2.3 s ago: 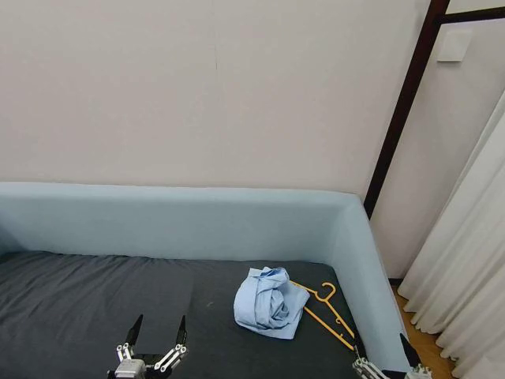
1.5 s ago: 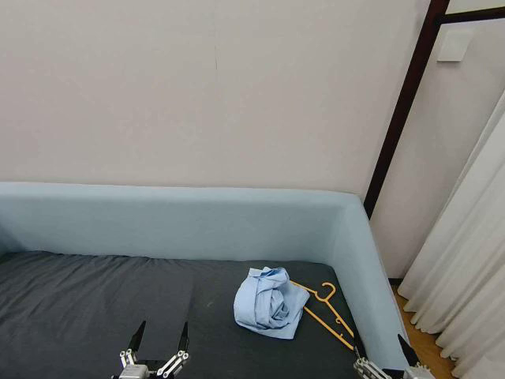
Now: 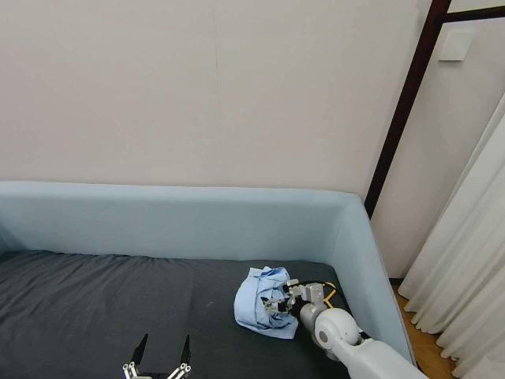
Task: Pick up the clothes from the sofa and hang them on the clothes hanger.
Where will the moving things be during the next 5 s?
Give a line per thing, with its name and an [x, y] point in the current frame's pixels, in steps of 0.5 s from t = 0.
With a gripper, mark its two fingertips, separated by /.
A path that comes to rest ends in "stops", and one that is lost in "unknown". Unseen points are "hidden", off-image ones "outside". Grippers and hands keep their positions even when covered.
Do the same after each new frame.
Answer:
light blue shirt: [269, 303] [269, 303] [270, 303] [277, 290] [297, 270] [306, 284] [294, 305] [273, 316] [253, 327] [249, 329] [249, 329]
robot's right gripper: [286, 292]/[264, 296] [280, 302]/[265, 305] [273, 306]/[269, 307] [279, 290]/[279, 290] [307, 216]/[307, 216] [327, 216]/[327, 216] [259, 270]/[259, 270] [243, 290]/[235, 294] [284, 289]/[263, 299] [296, 320]/[271, 330] [294, 320]/[270, 325]

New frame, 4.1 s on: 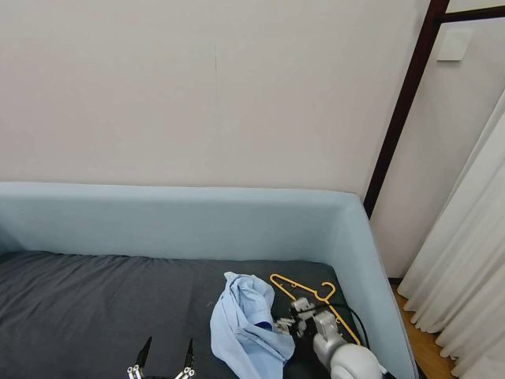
light blue shirt: [249, 329] [249, 329] [249, 329] [249, 329] [249, 329] [249, 329] [251, 323] [278, 276] [306, 208] [311, 233] [264, 323]
robot's left gripper: [151, 340]/[189, 341] [153, 341]/[191, 342] [154, 341]/[191, 343] [154, 341]/[191, 342] [156, 341]/[193, 343] [156, 341]/[193, 342] [150, 330]/[188, 334] [151, 314]/[188, 320] [149, 306]/[187, 312] [149, 304]/[187, 311] [140, 318]/[179, 322]
robot's right gripper: [297, 302]/[273, 312] [294, 322]/[269, 332] [291, 320]/[267, 326] [297, 318]/[273, 324] [283, 317]/[272, 320] [275, 317]/[275, 317] [275, 266]/[275, 266] [293, 182]/[293, 182] [346, 85]/[346, 85] [333, 108]/[333, 108] [263, 260]/[263, 260]

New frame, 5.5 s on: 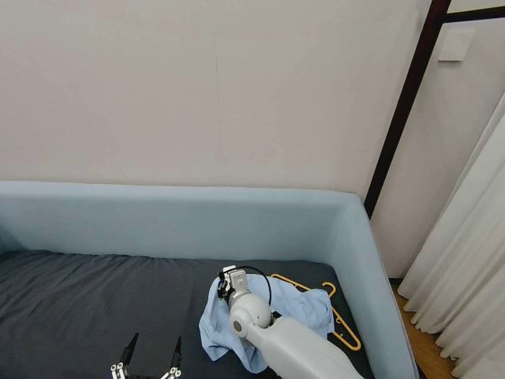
robot's left gripper: [138, 337]/[177, 339] [142, 336]/[181, 340] [144, 337]/[182, 341] [146, 340]/[184, 344] [142, 342]/[181, 347] [143, 343]/[181, 348] [143, 342]/[182, 346] [144, 339]/[182, 343] [149, 338]/[186, 343] [154, 334]/[189, 341] [157, 332]/[192, 338]
robot's right gripper: [226, 279]/[226, 279] [235, 272]/[226, 276] [263, 273]/[240, 283] [252, 321]/[225, 320] [254, 327]/[230, 321] [262, 320]/[239, 311] [265, 323]/[245, 314] [272, 314]/[262, 312] [289, 298]/[289, 298] [286, 318]/[280, 318] [282, 326]/[276, 325]

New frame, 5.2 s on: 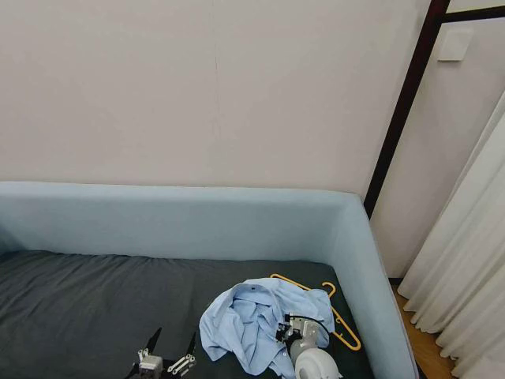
light blue shirt: [266, 326] [266, 326] [266, 326] [266, 326] [266, 326] [266, 319] [262, 286] [265, 237] [269, 187] [249, 215] [237, 270]
robot's left gripper: [160, 332]/[193, 336] [187, 327]/[213, 329] [204, 315]/[226, 314] [209, 314]/[227, 313] [215, 316]/[220, 315] [212, 301]/[212, 301] [205, 225]/[205, 225] [228, 165]/[228, 165] [221, 131]/[221, 131] [170, 135]/[171, 135] [179, 171]/[179, 171]
robot's right gripper: [281, 325]/[280, 324] [284, 320]/[284, 320] [286, 319]/[286, 319] [284, 319]/[284, 319] [286, 321]/[286, 321] [286, 305]/[286, 305] [296, 228]/[296, 228] [312, 161]/[312, 161] [306, 121]/[306, 121] [299, 123]/[299, 122] [285, 170]/[285, 170]

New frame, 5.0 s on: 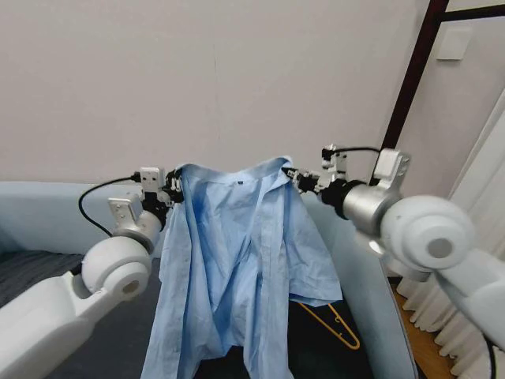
light blue shirt: [237, 270] [238, 307] [244, 317] [247, 312] [247, 313] stops
orange clothes hanger: [316, 308] [316, 308] [316, 308] [316, 308] [316, 308] [316, 308] [317, 307] [318, 303] [319, 300] [317, 275] [308, 271]
robot's left gripper: [179, 171]/[179, 171] [193, 253]/[193, 253] [200, 271]/[200, 271] [223, 261]/[223, 261] [215, 264]/[216, 264] [212, 268]/[212, 268] [213, 269]/[213, 269] [214, 269]/[214, 269] [216, 270]/[216, 270] [213, 271]/[213, 271] [213, 268]/[213, 268]
robot's right gripper: [285, 170]/[285, 170] [274, 259]/[274, 259] [269, 278]/[269, 278] [295, 270]/[294, 270] [331, 274]/[316, 275] [340, 298]/[318, 302] [347, 304]/[327, 305] [337, 309]/[329, 309] [335, 309]/[334, 309] [335, 280]/[334, 281] [325, 272]/[324, 272]

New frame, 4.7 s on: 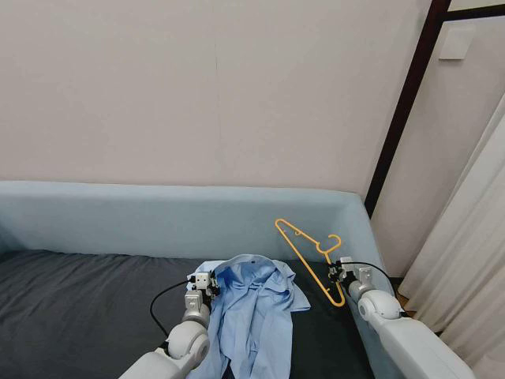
light blue shirt: [246, 315] [243, 315] [243, 316] [242, 317] [240, 316] [238, 315] [235, 315] [232, 314] stops
orange clothes hanger: [315, 258] [304, 280] [282, 282] [264, 283] [260, 279] [257, 275] [254, 272] [251, 269] [249, 267] stops
robot's left gripper: [213, 271]/[213, 271] [210, 265]/[211, 265] [207, 263]/[207, 263] [214, 267]/[214, 267] [221, 265]/[221, 265] [241, 268]/[241, 268] [235, 279]/[239, 280] [202, 276]/[222, 285] [193, 230]/[214, 249] [217, 229]/[227, 252] [222, 240]/[229, 263]
robot's right gripper: [331, 266]/[330, 266] [326, 281]/[324, 282] [306, 297]/[305, 298] [288, 284]/[287, 285] [294, 277]/[293, 278] [279, 266]/[278, 267] [262, 264]/[262, 265] [271, 260]/[271, 261] stops

